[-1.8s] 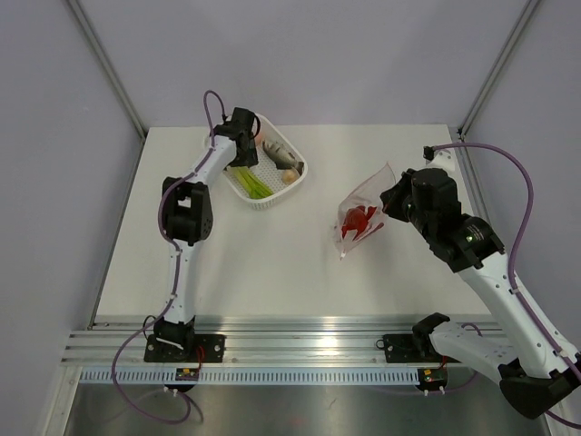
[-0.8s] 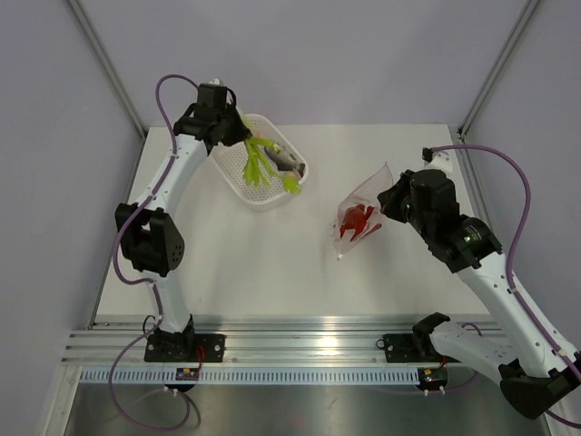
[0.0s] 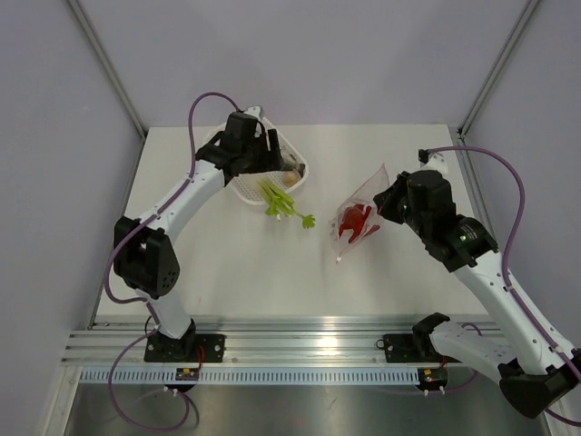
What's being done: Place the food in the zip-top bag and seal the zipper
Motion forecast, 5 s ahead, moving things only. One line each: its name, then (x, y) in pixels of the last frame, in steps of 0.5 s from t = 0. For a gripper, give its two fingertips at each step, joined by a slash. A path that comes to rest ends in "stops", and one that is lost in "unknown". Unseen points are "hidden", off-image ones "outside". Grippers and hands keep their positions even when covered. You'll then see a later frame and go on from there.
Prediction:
green and white celery stalk: (272, 193) (273, 194) (273, 194) (273, 194) (274, 194) (272, 186) (254, 160) (241, 129) (240, 134) (243, 143) (253, 144)
clear zip-top bag: (358, 215) (355, 216) (352, 217) (352, 218) (352, 218) (352, 220) (350, 221) stops
robot's left gripper: (262, 166)/(283, 164) (241, 179)/(265, 188) (254, 217)/(271, 241) (263, 204)/(279, 229) (277, 195)/(290, 218) (285, 194)/(285, 196) (257, 152)/(259, 153) (228, 105)/(231, 106) (237, 122)/(239, 123) (238, 123)/(241, 123) (245, 125)/(247, 125)
robot's right gripper: (377, 198)/(377, 198) (371, 197)/(371, 197) (366, 198)/(366, 198) (368, 200)/(368, 200) (367, 201)/(367, 201) (366, 201)/(366, 201) (364, 202)/(364, 202) stops

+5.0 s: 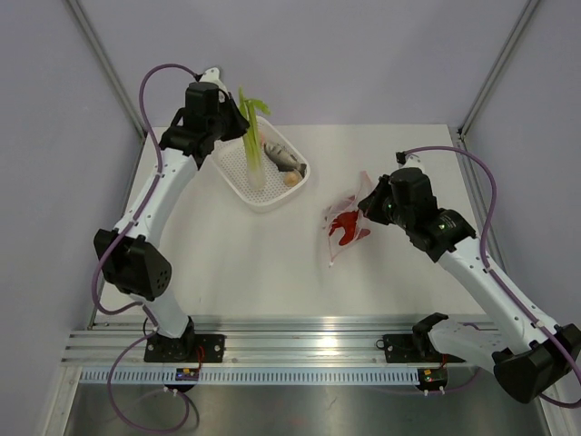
green and white celery stalk: (253, 144) (232, 152) (230, 152) (230, 152) (231, 152) (250, 157) (265, 162) (265, 162) (265, 162) (245, 174) (243, 175)
white perforated basket: (257, 163) (257, 163) (257, 163) (257, 163) (257, 163) (257, 163) (258, 163) (258, 163) (258, 163) (237, 176) (236, 177)
grey toy fish: (284, 158) (284, 158) (284, 158) (284, 158) (284, 158) (285, 158) (285, 158) (285, 158) (285, 158) (265, 171) (264, 172)
pinkish egg: (257, 140) (257, 140) (257, 140) (258, 140) (260, 140) hidden hidden hidden (260, 138) (238, 149) hidden
small tan onion: (291, 179) (291, 179) (291, 179) (291, 179) (291, 179) (292, 179) (294, 178) (294, 178) (294, 178) (276, 192) (275, 193)
robot's left gripper: (245, 124)/(247, 124) (223, 139)/(249, 129) (229, 152)/(255, 155) (231, 172)/(258, 171) (250, 172)/(254, 172) (268, 164)/(268, 164) (277, 174)/(296, 157) (257, 144)/(282, 154) (231, 166)/(252, 171) (237, 203)/(263, 198) (235, 184)/(261, 183)

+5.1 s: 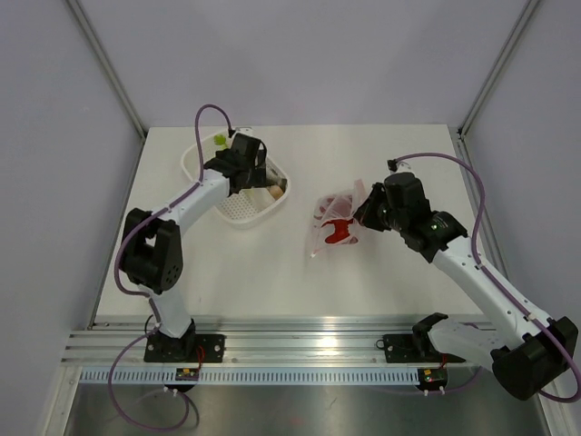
green and white celery stalk: (243, 175) (235, 180) (212, 202) (214, 204) (235, 197) (236, 196) (236, 196) (236, 196) (237, 194) (236, 185) (244, 173)
white perforated basket: (236, 177) (228, 184) (201, 205) (203, 206) (231, 199) stops
red toy lobster: (339, 231) (339, 231) (339, 233) (338, 233) (338, 233) (338, 235) (338, 235) (336, 236) (336, 236) (334, 235) (328, 224)
grey toy fish: (264, 172) (253, 175) (227, 187) (230, 188) (251, 179) stops
pinkish egg: hidden (223, 158) (186, 180) (189, 181) hidden hidden hidden (204, 180) (204, 180) hidden hidden
small tan onion: (275, 193) (267, 195) (248, 203) (252, 203) (273, 189) (273, 187) (273, 187) hidden hidden (271, 186) (271, 186)
robot's left gripper: (230, 182)/(256, 180) (193, 192)/(216, 183) (216, 213)/(241, 204) (236, 207)/(259, 204) (263, 176)/(284, 171) (254, 161)/(272, 171) (254, 195)/(263, 212) (259, 190)/(266, 209) (260, 199)/(261, 202) (252, 179)/(253, 181) (250, 156)/(252, 157)

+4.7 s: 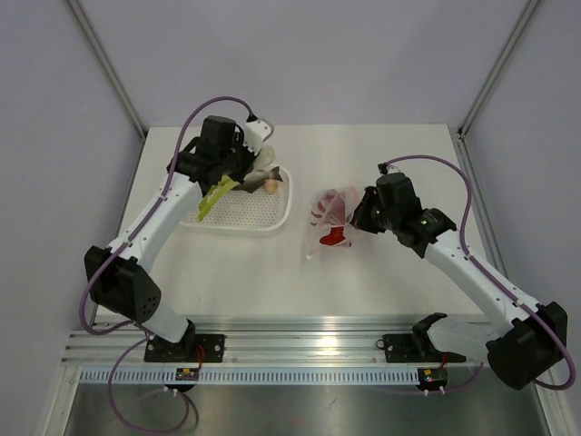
green and white celery stalk: (235, 179) (250, 169) (265, 163) (274, 163) (303, 151) (319, 156) (323, 171) (324, 175) (324, 179) (324, 186) (321, 189)
clear zip-top bag: (331, 221) (326, 207) (323, 198) (324, 200) (325, 203) (326, 206) (325, 209) (322, 213) (319, 216) (315, 218) (313, 221)
red toy lobster: (333, 235) (325, 217) (320, 206) (322, 208) (322, 211) (323, 215) (323, 219) (321, 222) (317, 229) (311, 238) (309, 245)
robot's left gripper: (249, 167)/(251, 168) (247, 152)/(249, 154) (271, 156)/(272, 159) (262, 151)/(261, 155) (293, 136)/(292, 139) (323, 126)/(321, 127) (320, 151)/(319, 153) (324, 156)/(322, 159) (323, 152)/(321, 155) (327, 172)/(326, 175) (321, 174)/(319, 177)
robot's right gripper: (349, 219)/(349, 219) (342, 213)/(342, 213) (339, 190)/(339, 190) (341, 192)/(341, 192) (341, 192)/(341, 192) (345, 198)/(345, 198) (343, 199)/(343, 199) (340, 204)/(340, 204) (339, 209)/(339, 209) (331, 213)/(331, 213) (326, 209)/(326, 209)

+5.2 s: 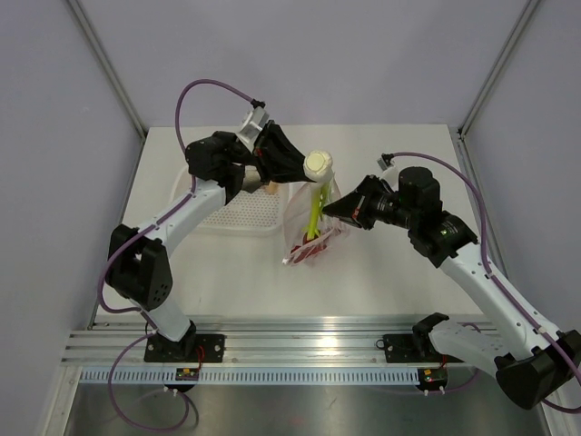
green and white celery stalk: (318, 189) (315, 187) (316, 173) (315, 190) (314, 198) (311, 204) (309, 212) (307, 221) (305, 230) (306, 233) (304, 228)
clear zip-top bag: (312, 223) (312, 222) (311, 222) (309, 224) (309, 226) (311, 225) (315, 227) (318, 230) (321, 233) (323, 234) (317, 226)
robot's left gripper: (318, 171)/(317, 175) (317, 166)/(316, 170) (316, 160)/(314, 163) (315, 182)/(314, 185) (315, 195)/(314, 198) (319, 184)/(309, 209) (273, 124)/(288, 158) (277, 179)/(300, 194) (272, 193)/(296, 207) (275, 193)/(297, 210) (293, 209)/(293, 209)

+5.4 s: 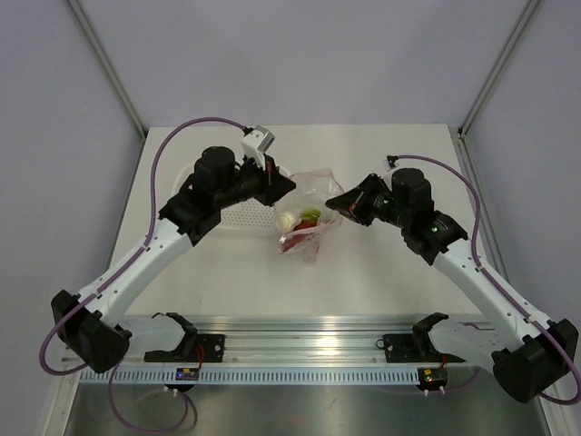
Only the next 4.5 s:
green and white celery stalk: (300, 220) (315, 216) (309, 216) (315, 221) (332, 241) (334, 246) (332, 246) (335, 248) stops
clear zip-top bag: (308, 213) (321, 208) (317, 206) (323, 210) (336, 225) (339, 229) (338, 230) (341, 231) stops
red toy lobster: (300, 234) (320, 227) (315, 227) (322, 231) (341, 237) (344, 239) stops
robot's left gripper: (295, 184)/(295, 184) (304, 169)/(304, 169) (310, 174)/(310, 174) (303, 172)/(311, 176) (289, 159)/(305, 170) (216, 154)/(243, 152) (188, 181)/(213, 171) (193, 184)/(213, 171) (196, 185)/(212, 172) (200, 184)/(211, 175)
robot's right gripper: (328, 203)/(328, 203) (353, 188)/(354, 189) (354, 209)/(354, 209) (355, 194)/(355, 194) (350, 194)/(350, 194) (348, 196)/(348, 196) (346, 197)/(346, 197) (343, 200)/(343, 200) stops

